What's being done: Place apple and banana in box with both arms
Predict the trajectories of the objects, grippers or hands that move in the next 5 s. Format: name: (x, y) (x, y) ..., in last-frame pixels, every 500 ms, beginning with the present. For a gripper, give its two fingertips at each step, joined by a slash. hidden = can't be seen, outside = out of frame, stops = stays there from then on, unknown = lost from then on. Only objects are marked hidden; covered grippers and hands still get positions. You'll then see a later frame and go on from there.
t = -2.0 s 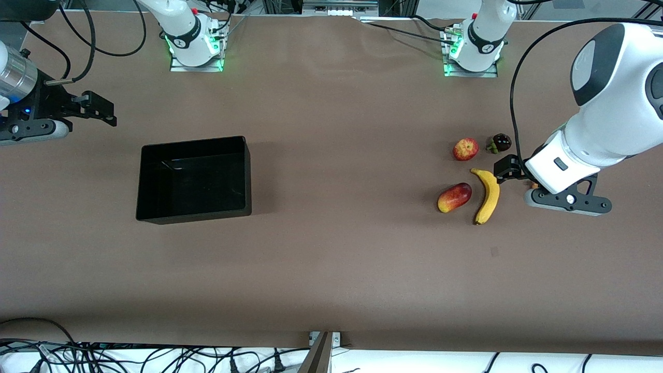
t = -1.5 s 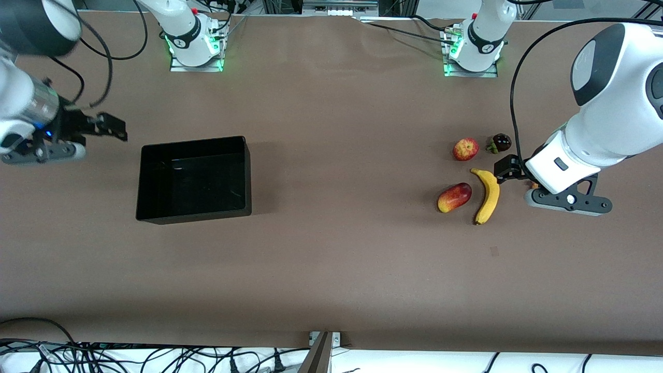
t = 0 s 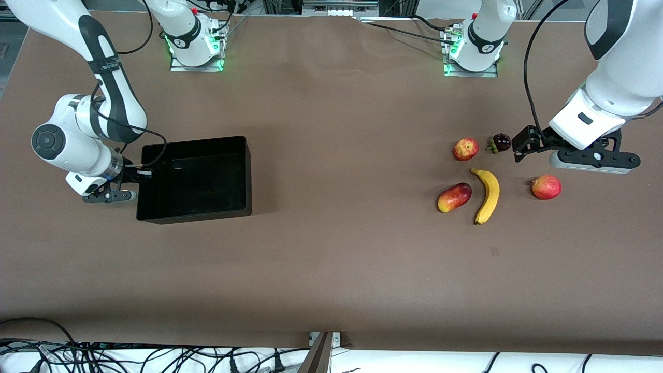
black box: (194, 179) (210, 183) (289, 183) (350, 179) (366, 177) stops
robot's left gripper: (517, 159)/(559, 163) (517, 160)/(559, 163) (516, 159)/(558, 163) (512, 149)/(552, 153) (502, 145)/(540, 149) (481, 161)/(513, 165) (479, 165)/(509, 163) (465, 160)/(491, 155) (459, 157)/(484, 151) (460, 153)/(479, 148) (460, 159)/(480, 155)
robot's right gripper: (141, 182)/(146, 182) (151, 184)/(153, 184) (227, 183)/(228, 183) (305, 176)/(307, 176) (312, 175)/(313, 175) (310, 178)/(320, 177) (236, 198)/(270, 196) (135, 160)/(173, 159) (96, 139)/(135, 138) (93, 136)/(132, 135) (91, 137)/(130, 136)

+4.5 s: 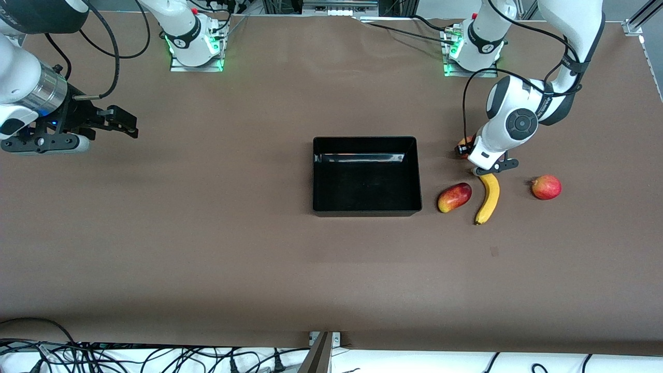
red-yellow apple: (466, 149) (467, 154) (423, 152) (392, 157) (394, 156) (394, 156) (394, 156) (394, 156) (394, 156) (394, 156) hidden
yellow banana: (488, 195) (488, 195) (488, 195) (488, 195) (488, 195) (488, 195) (488, 195) (488, 195) (488, 195) (488, 195) (455, 187)
robot's left gripper: (460, 153)/(479, 148) (461, 159)/(480, 154) (417, 159)/(438, 151) (382, 167)/(400, 159) (383, 163)/(401, 155) (392, 169)/(418, 157) (468, 180)/(501, 174) (489, 194)/(518, 200) (487, 197)/(512, 205) (483, 194)/(502, 201) (479, 192)/(489, 196)

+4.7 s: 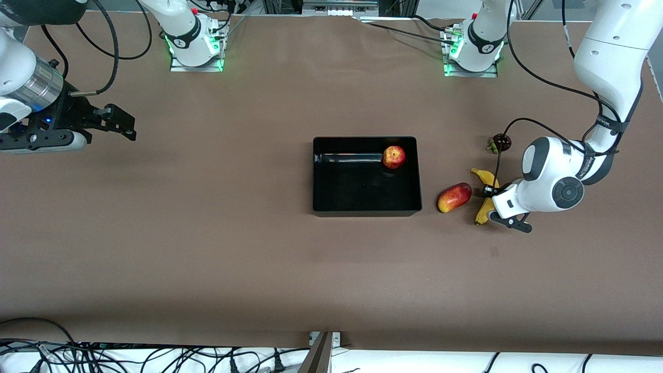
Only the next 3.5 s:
yellow banana: (488, 195) (437, 183) (387, 172) (368, 170) (359, 172) (350, 173) stops
robot's left gripper: (484, 195)/(496, 199) (466, 187)/(477, 190) (396, 169)/(407, 169) (349, 167)/(359, 167) (346, 170)/(361, 170) (373, 189)/(404, 184) (460, 183)/(497, 179) (514, 170)/(555, 170)

